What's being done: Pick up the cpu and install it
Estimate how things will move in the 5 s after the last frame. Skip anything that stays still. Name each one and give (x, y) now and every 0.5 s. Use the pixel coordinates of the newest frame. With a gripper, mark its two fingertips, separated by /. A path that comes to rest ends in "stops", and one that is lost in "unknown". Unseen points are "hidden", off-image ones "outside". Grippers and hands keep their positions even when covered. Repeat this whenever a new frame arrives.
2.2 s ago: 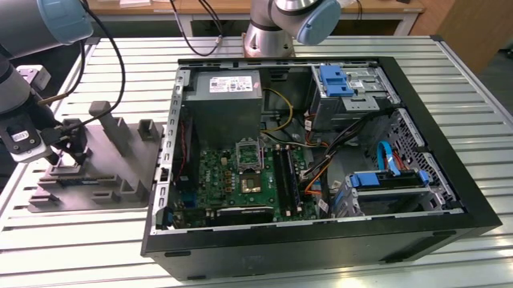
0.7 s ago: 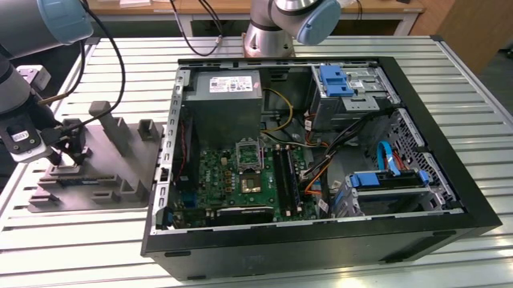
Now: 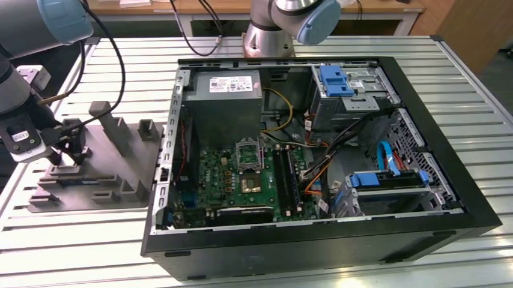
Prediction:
silver square CPU: (68, 160) (67, 159) (66, 158) (64, 157) (63, 156) (63, 155) (62, 155) (62, 154) (62, 154) (60, 153) (59, 151)
gripper: (84, 167)/(66, 169) (84, 167)/(65, 168) (83, 166)/(64, 167) (82, 165)/(62, 166) (81, 164)/(62, 166) (81, 164)/(62, 165) (80, 164)/(61, 165) (80, 163)/(61, 165) (80, 163)/(61, 165) (78, 161)/(59, 163) (75, 158)/(55, 159)

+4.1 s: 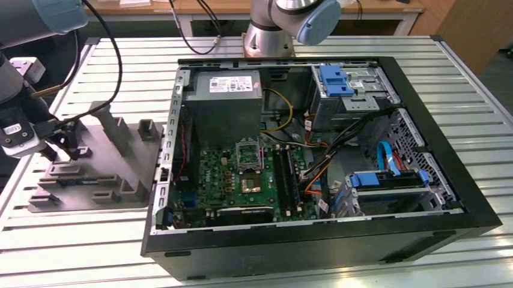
gripper: (80, 163)/(61, 165) (76, 159)/(56, 160) (75, 158)/(55, 159) stops

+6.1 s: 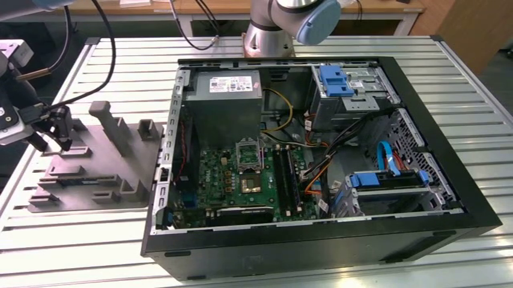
silver square CPU: (53, 145) (53, 145) (52, 144) (52, 144) (51, 143) (50, 142) (49, 141) (48, 140) (47, 139) stops
gripper: (72, 154)/(51, 156) (71, 154)/(51, 155) (71, 153)/(50, 155) (69, 151)/(48, 153) (68, 150)/(47, 152) (67, 150)/(47, 151) (67, 150)/(46, 151) (66, 149)/(45, 150) stops

